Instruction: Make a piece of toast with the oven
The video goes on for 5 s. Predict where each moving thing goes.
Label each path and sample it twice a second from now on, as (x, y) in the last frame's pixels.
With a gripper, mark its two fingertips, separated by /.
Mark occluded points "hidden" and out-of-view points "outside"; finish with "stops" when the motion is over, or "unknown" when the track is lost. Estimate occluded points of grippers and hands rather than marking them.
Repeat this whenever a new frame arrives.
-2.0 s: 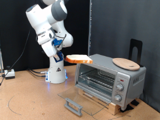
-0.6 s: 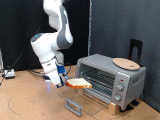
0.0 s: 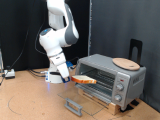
slice of bread: (84, 79) (88, 79) (91, 78) (95, 77) (96, 77) (96, 77) (96, 77) (98, 76) stops
fork with blue grip block: (67, 77) (74, 76) (77, 75) (81, 75) (82, 75) (79, 75) (79, 75) (81, 75) (78, 75) (67, 76) (67, 73)
gripper: (67, 80)/(65, 77) (75, 79)/(72, 77) (80, 77)/(78, 75) (83, 77)/(80, 75) (83, 77)/(80, 75) (78, 77)/(76, 76) (78, 78)/(76, 76) (81, 77)/(79, 75) (80, 77)/(78, 75) (66, 79)/(65, 76) (65, 77)/(64, 74)

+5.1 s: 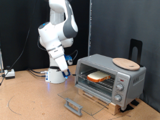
fork with blue grip block: (67, 73) (73, 60) (75, 55) (84, 53) (94, 51) (99, 50) (98, 53) (98, 55) stops
gripper: (67, 74)/(66, 72) (72, 62)/(71, 61) (75, 57)/(74, 56) (89, 53)/(86, 52) (97, 52)/(94, 51) (100, 51)/(97, 50) (99, 54)/(96, 52) (101, 55)/(95, 53) (103, 46)/(97, 45) (100, 44)/(95, 44) (88, 45)/(85, 44)

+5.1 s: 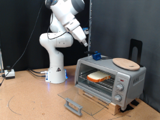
gripper: (86, 46)/(83, 44) (82, 47)/(79, 45) (72, 50)/(71, 48) (74, 52)/(78, 45) (73, 55)/(79, 45) (68, 58)/(76, 47) (62, 63)/(70, 52) (50, 72)/(59, 60) (46, 75)/(55, 64) (40, 86)/(51, 75) (39, 92)/(49, 81)

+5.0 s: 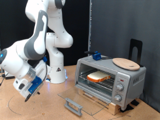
glass oven door with gray handle: (83, 100) (83, 100) (83, 100) (83, 99) (84, 95) (85, 93) (84, 96) (83, 100) stops
gripper: (39, 92)/(49, 81) (39, 103)/(48, 91) (49, 102)/(57, 91) (62, 98)/(68, 86) (65, 89)/(70, 77) (64, 79)/(68, 66) (67, 72)/(70, 59) (65, 77)/(70, 65) (53, 84)/(61, 73) (45, 93)/(54, 82) (48, 101)/(56, 90)

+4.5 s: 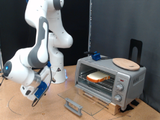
glass oven door with gray handle: (83, 100) (83, 100) (83, 100) (83, 100) (84, 98) (84, 94) (86, 91) (87, 88) (89, 85) (92, 82) (95, 79)
gripper: (45, 93)/(54, 82) (48, 101)/(56, 90) (55, 101)/(62, 90) (60, 102)/(65, 90) (67, 94)/(70, 81) (67, 88)/(68, 75) (68, 83)/(68, 70) (69, 77)/(68, 64) (71, 72)/(70, 58) (75, 66)/(74, 53) (81, 65)/(81, 53)

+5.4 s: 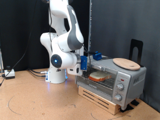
gripper: (84, 65)/(85, 53) (80, 64)/(81, 51) (75, 64)/(77, 52) (68, 67)/(70, 54) (61, 69)/(64, 55) (69, 73)/(73, 59) (72, 78)/(76, 63) (80, 79)/(82, 63) (82, 88)/(86, 72) (86, 92)/(88, 76) (90, 103)/(93, 86)

